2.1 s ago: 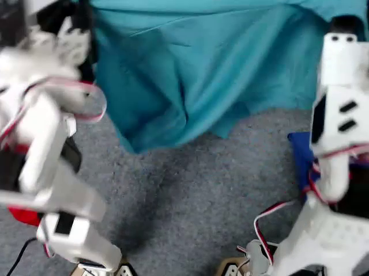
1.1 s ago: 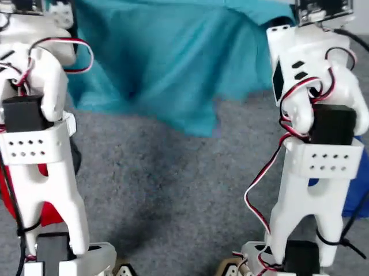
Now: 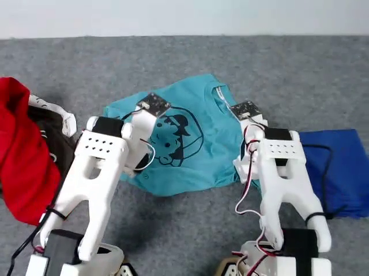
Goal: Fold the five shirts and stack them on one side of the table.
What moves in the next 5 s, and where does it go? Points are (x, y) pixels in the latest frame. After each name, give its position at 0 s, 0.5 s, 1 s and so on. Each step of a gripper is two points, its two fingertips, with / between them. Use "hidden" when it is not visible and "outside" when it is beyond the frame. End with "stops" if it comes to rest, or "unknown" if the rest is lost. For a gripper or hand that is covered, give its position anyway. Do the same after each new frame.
teal T-shirt: (182, 138) (182, 136) (182, 134) (182, 133) (182, 133) (183, 132) (180, 121) (167, 100) (183, 109) (197, 98) (120, 81)
left gripper: (128, 172)/(134, 174) (126, 162)/(138, 165) (123, 151)/(142, 155) (122, 151)/(139, 155) (121, 158)/(131, 161) (116, 154)/(122, 156) (107, 132)/(112, 133) (90, 85)/(96, 86) (60, 68)/(68, 65) (78, 33)/(84, 30) (61, 5)/(66, 4)
right gripper: (242, 179)/(248, 179) (237, 179)/(242, 179) (231, 179)/(237, 179) (229, 180)/(234, 180) (228, 180)/(234, 180) (228, 180)/(234, 180) (234, 151)/(240, 151) (245, 74)/(253, 71) (306, 60)/(320, 43) (306, 29)/(319, 20) (328, 4)/(342, 3)

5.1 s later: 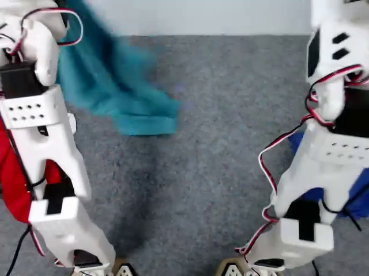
teal T-shirt: (101, 78) (112, 90) (153, 92) (205, 110) (195, 140) (180, 150) (179, 149) (179, 149) (179, 148) (183, 133) (186, 86)
left gripper: (55, 0)/(61, 0) (117, 22)/(123, 22) (182, 24)/(190, 25) (205, 20)/(216, 22) (172, 61)/(180, 63) (148, 95)/(153, 95) (143, 106)/(149, 106) (143, 106)/(149, 106) (143, 106)/(149, 106) (143, 88)/(149, 88) (116, 8)/(123, 8)
right gripper: (334, 0)/(349, 0) (272, 65)/(284, 65) (247, 104)/(259, 105) (269, 108)/(283, 110) (262, 111)/(276, 113) (241, 123)/(255, 124) (223, 138)/(236, 137) (217, 137)/(226, 135) (218, 135)/(225, 134) (234, 98)/(240, 97) (250, 34)/(257, 30)

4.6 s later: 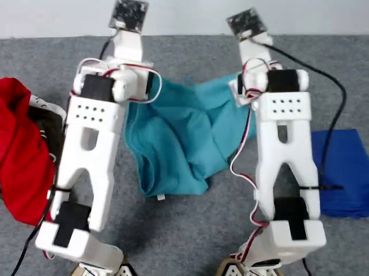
teal T-shirt: (184, 129) (186, 76) (188, 47) (193, 91) (203, 128) (208, 145) (209, 145) (204, 165) (210, 174) stops
left gripper: (143, 83)/(149, 83) (112, 6)/(118, 6) (95, 12)/(100, 12) (112, 70)/(118, 70) (139, 107)/(145, 107) (108, 130)/(115, 129) (101, 122)/(109, 121) (101, 151)/(107, 150) (113, 175)/(122, 176) (104, 161)/(125, 163) (118, 154)/(138, 161)
right gripper: (238, 89)/(244, 87) (255, 28)/(262, 24) (272, 13)/(279, 13) (265, 82)/(271, 80) (271, 150)/(277, 147) (284, 157)/(294, 152) (298, 137)/(309, 133) (280, 152)/(289, 150) (266, 164)/(272, 162) stops

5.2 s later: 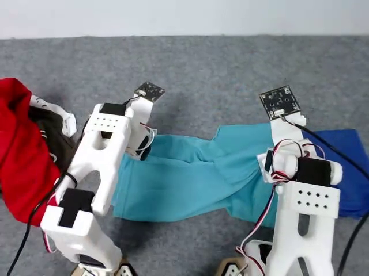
teal T-shirt: (210, 174) (210, 174) (210, 174) (210, 155) (208, 101) (199, 66) (196, 79) (194, 93) (192, 109) (190, 128) (188, 148)
left gripper: (124, 151)/(144, 160) (126, 155)/(142, 163) (132, 163)/(138, 165) (131, 128)/(137, 129) (122, 65)/(128, 65) (105, 8)/(110, 8) (108, 36)/(114, 36) (112, 63)/(118, 63) (110, 95)/(116, 95) (101, 133)/(107, 134) (91, 172)/(98, 173)
right gripper: (265, 164)/(272, 162) (265, 164)/(272, 162) (265, 164)/(272, 162) (270, 142)/(277, 140) (287, 67)/(295, 63) (285, 23)/(292, 19) (276, 49)/(283, 47) (267, 76)/(273, 74) (260, 109)/(267, 107) (259, 150)/(266, 148) (257, 192)/(264, 188)

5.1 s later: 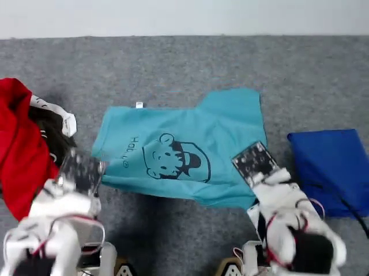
left gripper: (89, 179)/(96, 181) (78, 177)/(86, 180) (89, 166)/(96, 169) (104, 154)/(110, 156) (110, 145)/(116, 146) (112, 140)/(118, 141) (112, 139)/(118, 141) (108, 136)/(120, 138) (108, 130)/(127, 133) (112, 138)/(133, 143) (109, 160)/(129, 166)
right gripper: (257, 200)/(264, 197) (269, 196)/(278, 193) (259, 178)/(267, 175) (245, 158)/(252, 155) (239, 144)/(246, 142) (241, 132)/(247, 130) (245, 130)/(252, 128) (247, 129)/(259, 126) (263, 130)/(279, 128) (271, 144)/(288, 144) (257, 169)/(275, 170)

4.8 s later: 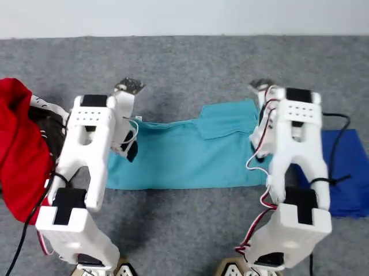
teal T-shirt: (192, 150) (191, 151) (189, 153) (187, 154) (187, 154) (187, 155) (187, 155) (189, 160) (191, 165) (192, 169) (192, 169)
left gripper: (111, 155)/(131, 162) (107, 167)/(125, 174) (104, 173)/(117, 179) (103, 178)/(114, 183) (106, 176)/(118, 182) (110, 174)/(122, 180) (114, 172)/(126, 178) (111, 169)/(123, 173) (108, 166)/(120, 169) (105, 164)/(117, 165) (105, 164)/(117, 165)
right gripper: (259, 161)/(278, 161) (254, 181)/(270, 184) (261, 189)/(276, 192) (277, 220)/(288, 223) (269, 210)/(280, 212) (261, 200)/(271, 201) (253, 190)/(262, 190) (259, 178)/(270, 178) (266, 167)/(278, 166) (266, 148)/(279, 146) (250, 117)/(265, 115)

